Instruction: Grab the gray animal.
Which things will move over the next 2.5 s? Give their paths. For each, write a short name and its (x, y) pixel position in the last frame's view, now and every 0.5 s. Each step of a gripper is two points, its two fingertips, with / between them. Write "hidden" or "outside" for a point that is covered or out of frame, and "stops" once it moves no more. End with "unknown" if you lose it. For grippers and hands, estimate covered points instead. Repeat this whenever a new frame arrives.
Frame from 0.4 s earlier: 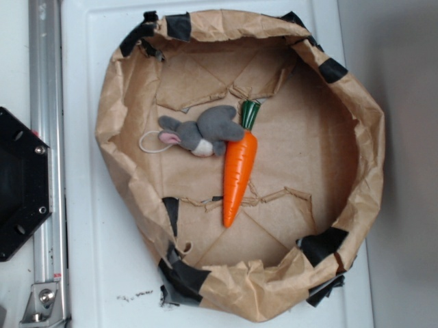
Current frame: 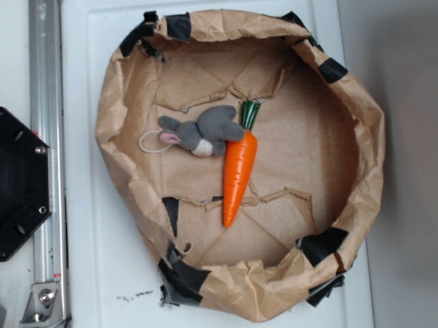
gray plush bunny: (204, 131) (204, 131) (204, 131) (203, 131) (226, 139) (268, 176)
orange toy carrot: (240, 161) (240, 161) (240, 161) (240, 161) (244, 169) (244, 169)
black robot gripper: outside (177, 171)/(181, 99) (197, 168)/(201, 102) (206, 153)/(209, 114) (232, 154)/(233, 124) (277, 194)/(279, 159)

